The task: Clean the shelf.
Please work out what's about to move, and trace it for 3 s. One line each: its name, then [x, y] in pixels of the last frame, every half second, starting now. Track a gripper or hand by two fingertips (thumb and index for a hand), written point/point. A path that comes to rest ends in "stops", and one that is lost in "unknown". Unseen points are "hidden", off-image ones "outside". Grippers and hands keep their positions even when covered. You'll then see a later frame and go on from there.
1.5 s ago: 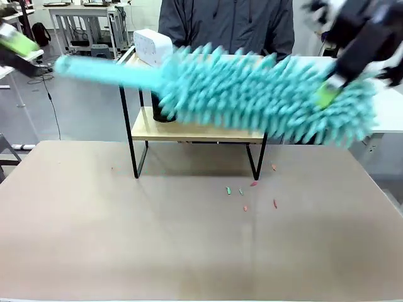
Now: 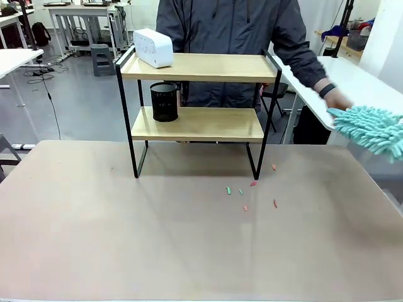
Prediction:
turquoise microfiber duster: [375, 130] [377, 124] [376, 123] [367, 121] [324, 53] [255, 34] [237, 33]
human hand on the right: [331, 113]/[346, 113] [335, 111]/[346, 104] [334, 109]/[344, 103] [327, 106]/[337, 100] [300, 94]/[307, 95] [251, 90]/[256, 88] [234, 91]/[239, 86]
robot's left gripper: outside outside outside outside [1, 44]/outside [98, 75]/[89, 104] [87, 64]/[78, 93]
robot's right gripper: [384, 139]/[383, 133] [393, 135]/[392, 129] [394, 140]/[391, 125] [375, 144]/[369, 116] [330, 139]/[324, 97] [300, 141]/[299, 92] [306, 140]/[304, 92]

